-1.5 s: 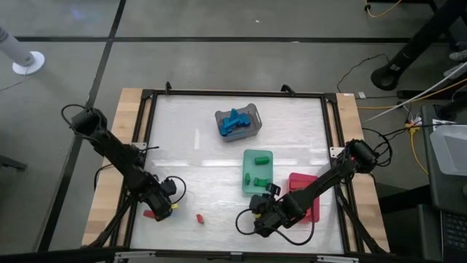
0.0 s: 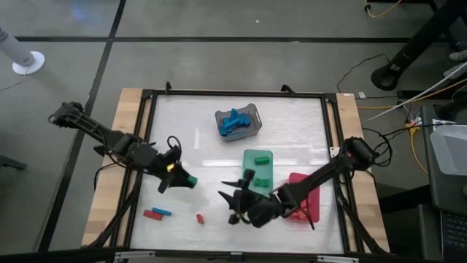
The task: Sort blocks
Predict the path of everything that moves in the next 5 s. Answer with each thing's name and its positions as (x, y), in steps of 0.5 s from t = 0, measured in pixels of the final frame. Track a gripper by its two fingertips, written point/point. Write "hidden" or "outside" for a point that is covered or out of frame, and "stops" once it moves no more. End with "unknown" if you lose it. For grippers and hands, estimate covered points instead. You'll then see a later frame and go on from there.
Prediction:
green block: (190, 180) (193, 177) (195, 174) (196, 172) (196, 172) (196, 171) (197, 170) (197, 168) (200, 169) (217, 169) hidden
robot's left gripper: (194, 181)/(193, 185) (199, 172)/(198, 176) (200, 172)/(198, 176) (200, 172)/(198, 176) (199, 172)/(198, 176) (200, 171)/(198, 175) (201, 170)/(199, 174) (201, 167)/(199, 172) (202, 167)/(199, 174) (192, 173)/(189, 182) (185, 189)/(182, 198)
robot's right gripper: (219, 191)/(222, 182) (206, 182)/(208, 173) (201, 186)/(202, 176) (200, 193)/(201, 176) (201, 182)/(204, 165) (198, 180)/(201, 163) (196, 179)/(199, 161) (195, 175)/(197, 161) (196, 174)/(197, 165) (214, 172)/(215, 163) (256, 177)/(257, 170)

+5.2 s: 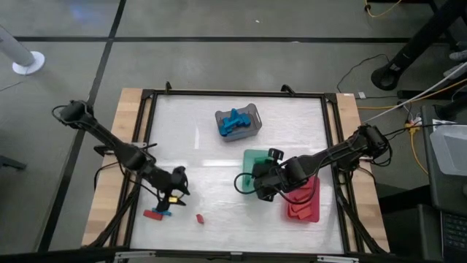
red block: (200, 218) (200, 218) (200, 218) (200, 218) (203, 211) (208, 202) (211, 194) (212, 186) (218, 181) (246, 181) hidden
robot's left gripper: (189, 195)/(186, 204) (197, 205)/(192, 214) (202, 209)/(196, 218) (204, 214)/(198, 223) (203, 218)/(202, 219) (208, 214)/(207, 216) (215, 196)/(214, 197) (218, 191)/(217, 193) (218, 191)/(216, 195) (206, 196)/(202, 205) (190, 204)/(185, 213)
robot's right gripper: (260, 177)/(262, 169) (260, 177)/(262, 170) (259, 180)/(263, 167) (257, 181)/(261, 168) (237, 190)/(241, 176) (228, 193)/(232, 179) (220, 196)/(223, 180) (209, 190)/(213, 176) (210, 186)/(211, 184) (243, 187)/(244, 184) (298, 190)/(300, 187)

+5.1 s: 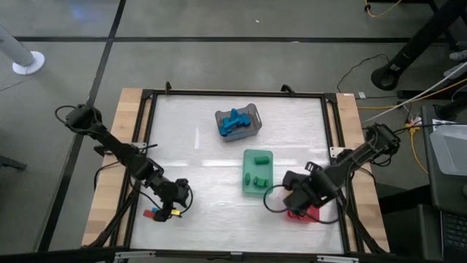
blue block: (161, 212) (161, 212) (161, 212) (162, 212) (163, 213) hidden (228, 189) (231, 181) (233, 174) (233, 169) (231, 148)
robot's left gripper: (187, 208)/(182, 216) (170, 210)/(166, 219) (169, 209)/(166, 217) (169, 209)/(165, 217) (169, 209)/(167, 213) (192, 213)/(191, 215) (230, 197)/(228, 200) (237, 178)/(236, 181) (237, 174)/(236, 178) (239, 170)/(238, 175) (230, 155)/(228, 168)
robot's right gripper: (298, 191)/(300, 188) (296, 194)/(298, 190) (294, 197)/(299, 188) (284, 195)/(288, 186) (275, 197)/(279, 188) (254, 196)/(258, 186) (253, 197)/(256, 186) (234, 186)/(236, 174) (225, 179)/(225, 170) (224, 174)/(224, 171) (225, 156)/(226, 153)

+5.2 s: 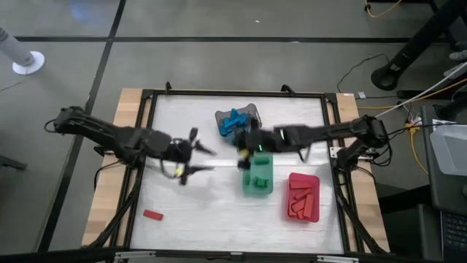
blue block: (230, 137) (227, 120) (226, 118) (225, 120) (224, 120) (222, 126) (220, 140) stops
red block: (153, 215) (153, 215) (153, 215) (153, 215) (153, 214) (154, 212) (164, 210) (185, 207) (201, 208) (205, 210) (206, 211)
grey container of blue blocks: (239, 122) (239, 122) (239, 122) (239, 122) (238, 123) (236, 129) (233, 141) stops
robot's left gripper: (218, 155)/(216, 167) (181, 173)/(179, 183) (160, 195)/(159, 204) (148, 208)/(146, 217) (148, 206)/(146, 215) (150, 207)/(150, 212) (156, 207)/(156, 211) (181, 205)/(180, 209) (200, 208)/(198, 213) (203, 210)/(202, 215) (204, 210)/(202, 215)
robot's right gripper: (229, 145)/(230, 142) (235, 117)/(237, 114) (236, 120)/(241, 113) (234, 128)/(238, 120) (233, 130)/(237, 123) (230, 142)/(233, 134) (227, 155)/(229, 145) (216, 178)/(217, 168) (219, 213)/(216, 202) (210, 213)/(206, 203) (209, 214)/(205, 204)

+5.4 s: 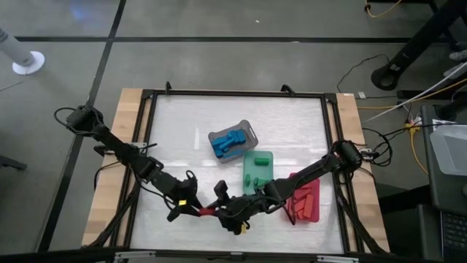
red block: (207, 212) (217, 206) (240, 189) (274, 182) (297, 183) (302, 194) stops
robot's left gripper: (203, 210)/(201, 215) (203, 209)/(201, 214) (186, 194)/(183, 199) (183, 167)/(181, 173) (181, 160)/(180, 165) (180, 156)/(180, 162) (180, 155)/(180, 161) (176, 143)/(176, 149) (181, 144)/(182, 149) (181, 140)/(182, 146) (179, 132)/(181, 137)
robot's right gripper: (209, 212)/(207, 206) (211, 209)/(210, 206) (239, 193)/(238, 189) (270, 185)/(270, 181) (301, 182)/(302, 179) (304, 188)/(306, 183) (301, 190)/(305, 182) (290, 156)/(296, 146) (261, 160)/(259, 148) (277, 138)/(278, 129) (297, 138)/(298, 129)

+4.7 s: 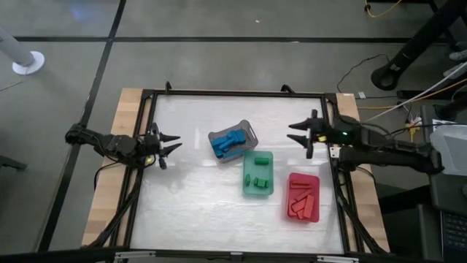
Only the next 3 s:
robot's left gripper: (180, 138)/(182, 143) (178, 129)/(180, 133) stops
robot's right gripper: (285, 137)/(287, 128) (300, 139)/(301, 131) (298, 136)/(301, 129) (298, 133)/(301, 125) (292, 139)/(294, 130) (291, 139)/(293, 131) (290, 145)/(291, 137)

